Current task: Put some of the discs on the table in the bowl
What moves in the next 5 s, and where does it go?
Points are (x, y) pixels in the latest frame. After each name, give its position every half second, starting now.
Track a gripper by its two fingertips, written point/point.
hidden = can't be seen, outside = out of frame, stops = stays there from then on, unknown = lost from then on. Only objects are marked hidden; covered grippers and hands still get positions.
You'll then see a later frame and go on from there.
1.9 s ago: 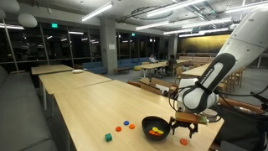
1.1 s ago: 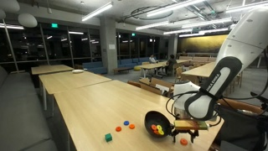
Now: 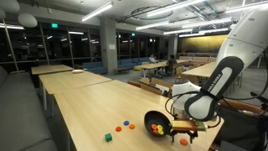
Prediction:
black bowl: (157, 124) (155, 124) (154, 125) (153, 125) stops
orange disc: (184, 142) (184, 142) (184, 142) (184, 142) (184, 142) (184, 142) (184, 142) (184, 142) (185, 142) (184, 137) (178, 128)
gripper: (190, 142)/(174, 141) (188, 141)/(172, 139) (188, 139)/(172, 137) (188, 139)/(172, 136) (188, 139)/(172, 136) (193, 143)/(176, 140) (194, 142)/(177, 139) (193, 142)/(178, 139) (190, 142)/(182, 141) (188, 140)/(181, 138) (184, 127)/(177, 127)

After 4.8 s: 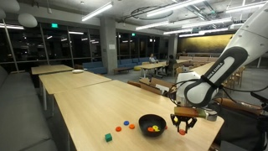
orange disc: (182, 132) (172, 122) (162, 112) (151, 117) (148, 126) stops
gripper: (186, 132)/(179, 131) (179, 121)/(173, 120) (165, 112)/(158, 111) (155, 113)/(147, 113) (154, 112)/(142, 114) (147, 115)/(138, 121) (141, 116)/(136, 124) (138, 116)/(133, 125) (137, 120)/(132, 128) stops

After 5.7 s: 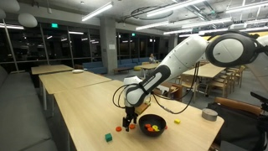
orange disc: (132, 126) (132, 126) (134, 124) (142, 118) (149, 113) (150, 128) stops
gripper: (135, 124)/(128, 131) (134, 125)/(129, 130) (133, 123)/(130, 127) (134, 112)/(130, 116) (151, 110)/(147, 115) (155, 115)/(149, 121) (161, 106)/(151, 114) (177, 90)/(167, 97) (205, 81)/(197, 87) (220, 82)/(214, 88) (224, 86)/(218, 91)

